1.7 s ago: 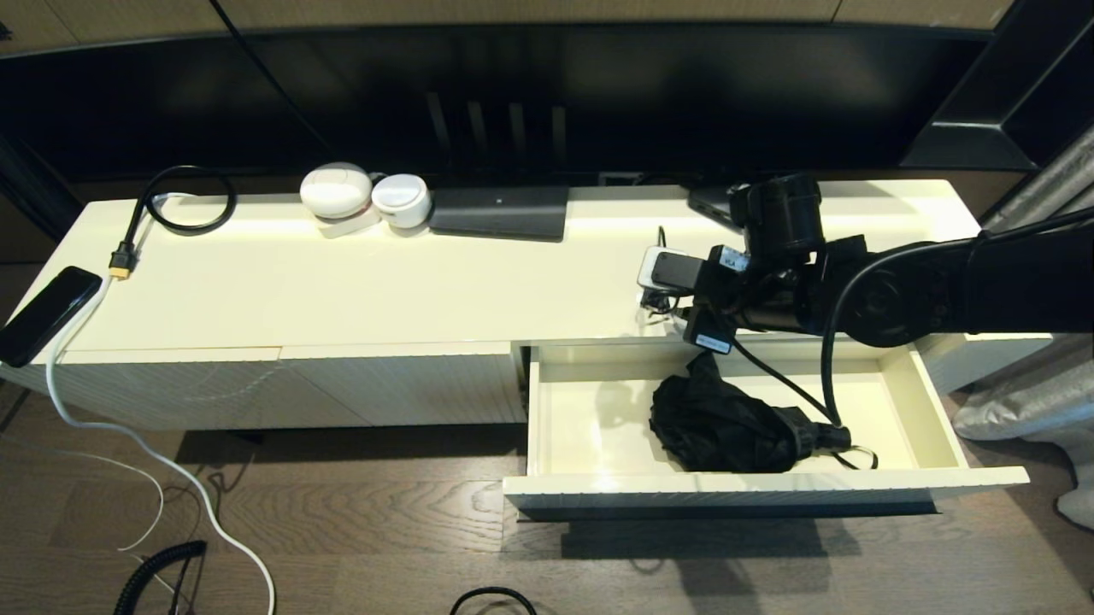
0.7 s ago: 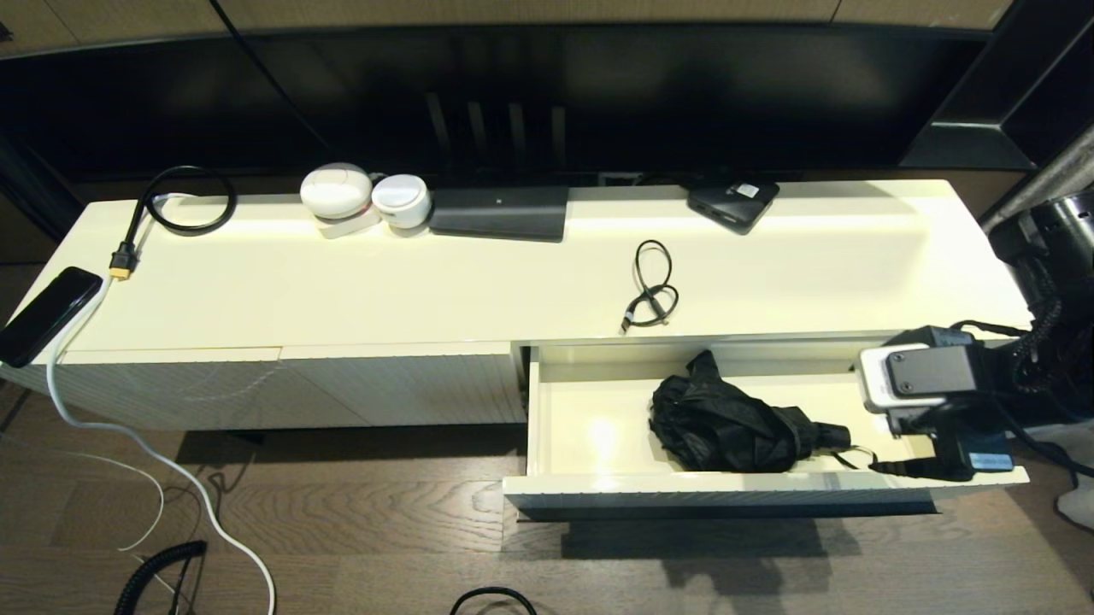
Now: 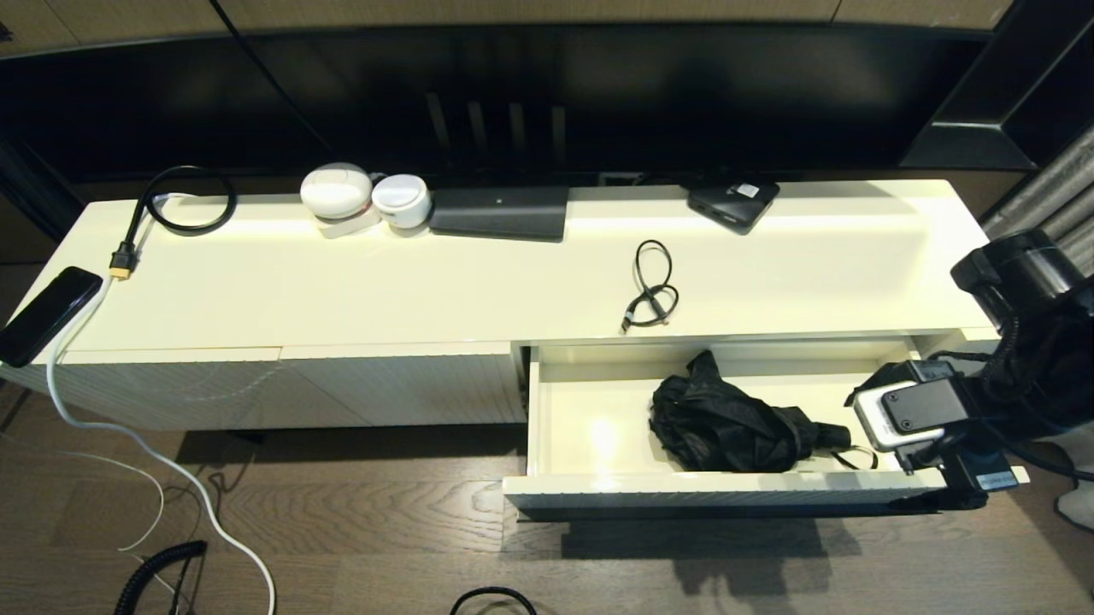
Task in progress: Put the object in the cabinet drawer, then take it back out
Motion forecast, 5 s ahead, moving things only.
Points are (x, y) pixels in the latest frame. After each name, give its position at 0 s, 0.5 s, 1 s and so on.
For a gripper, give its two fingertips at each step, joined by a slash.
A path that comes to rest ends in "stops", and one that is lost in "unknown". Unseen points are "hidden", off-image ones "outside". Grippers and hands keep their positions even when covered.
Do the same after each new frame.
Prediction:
robot's right gripper: (898, 510)/(852, 408) (853, 492)/(812, 403) (828, 477)/(792, 395) (820, 462)/(786, 383) (861, 474)/(814, 385) (849, 448)/(808, 363) (822, 439)/(788, 363) (805, 433)/(777, 360) (791, 438)/(765, 367) (763, 438)/(745, 369) (745, 437)/(731, 369)

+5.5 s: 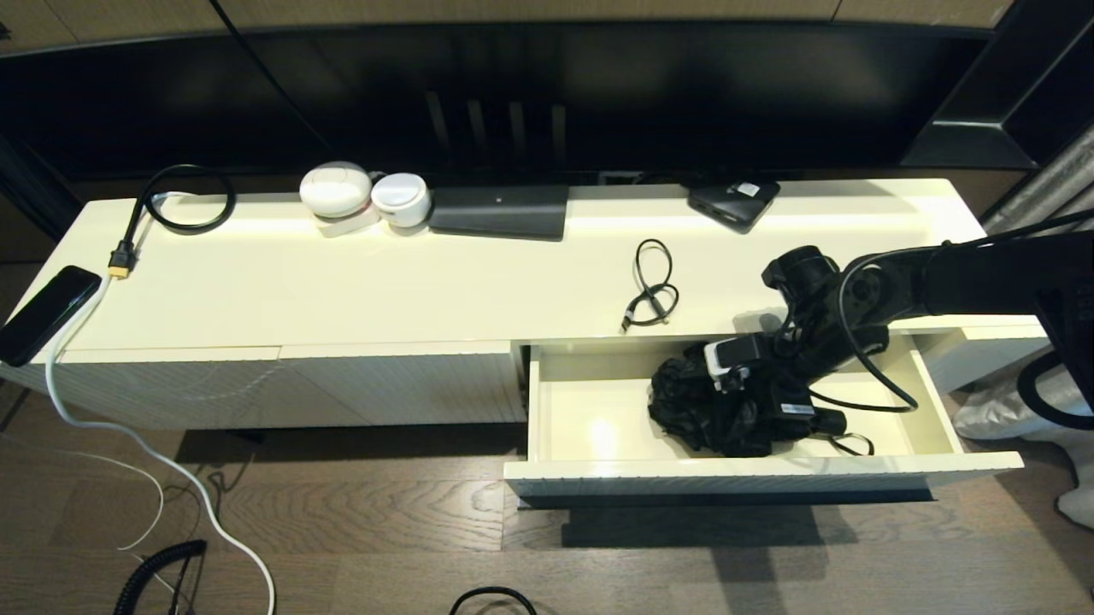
black folded umbrella: (735, 408) (739, 407) (771, 384) (806, 358) (852, 299) (818, 251) (803, 255) (794, 257) stops
robot's right gripper: (746, 417)/(738, 381) (749, 401)/(748, 397) (771, 389)/(770, 385) (831, 354)/(830, 349) (892, 284)/(891, 278) (847, 240)/(847, 235) (814, 262)/(816, 240) (826, 292)/(829, 229) (901, 422)/(888, 328) (950, 551)/(950, 547) (925, 613)/(924, 612)

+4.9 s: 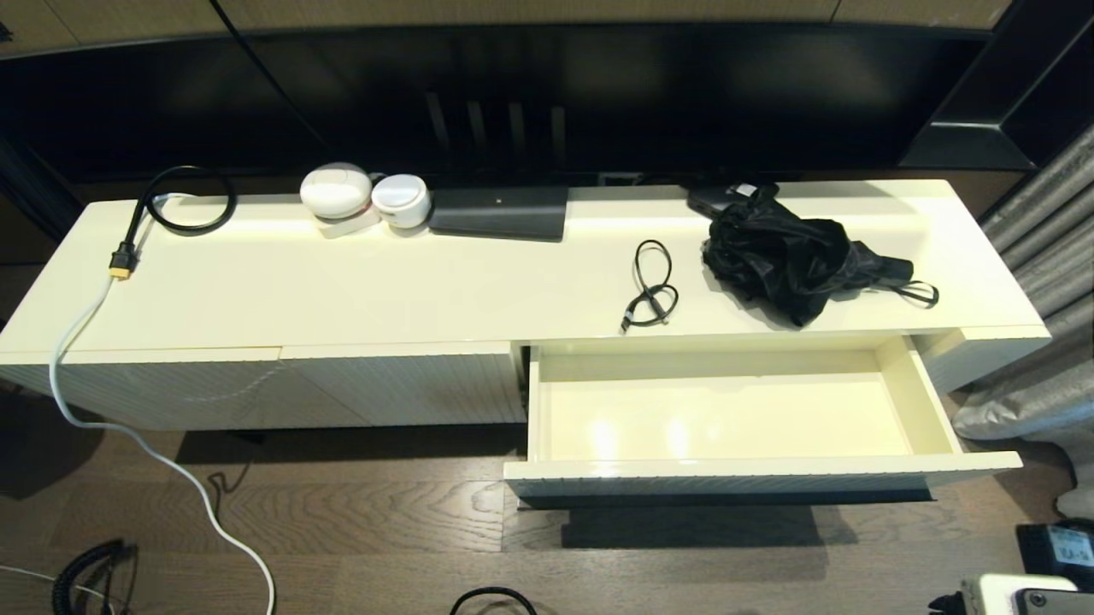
cream cabinet drawer with black handle: (740, 417) (740, 417) (740, 417) (740, 417) (739, 413) (739, 409) (734, 392) (729, 366) (725, 344) (721, 329) (718, 316)
robot's right gripper: outside/(943, 613) (862, 604)/(862, 602) (823, 569)/(823, 567) (805, 531)/(805, 529) (772, 501)/(773, 500) (754, 485)/(755, 483) (744, 458)/(744, 457) (744, 422)/(745, 420) (743, 392)/(744, 391) (734, 375)/(735, 373) (729, 359)/(730, 358)

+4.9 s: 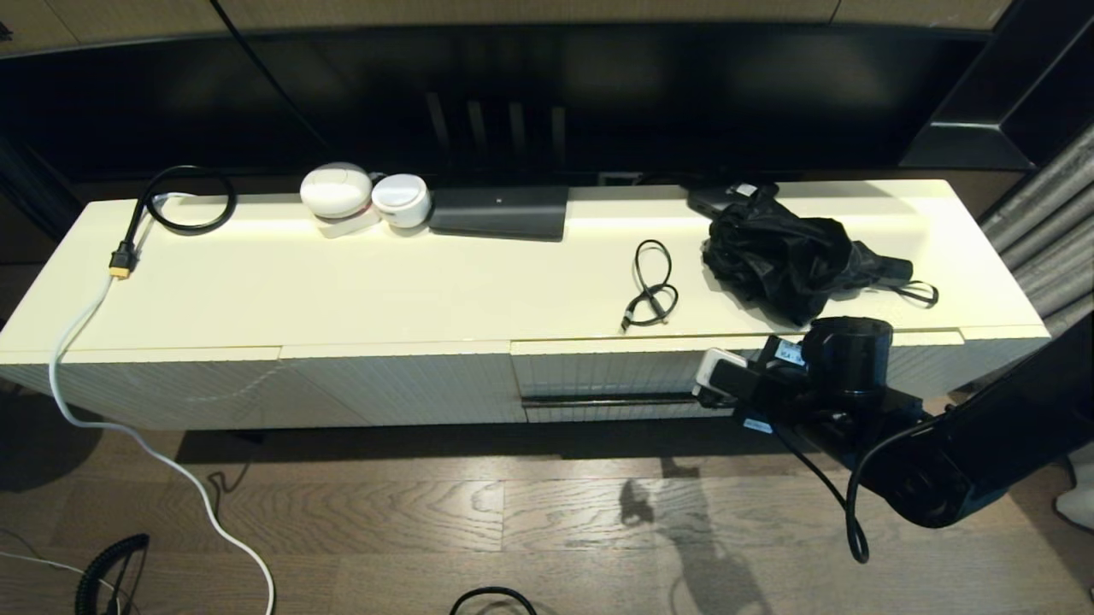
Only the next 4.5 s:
robot's right gripper: (728, 361)/(729, 360) (743, 355)/(743, 354) (818, 349)/(819, 347) outside outside stops

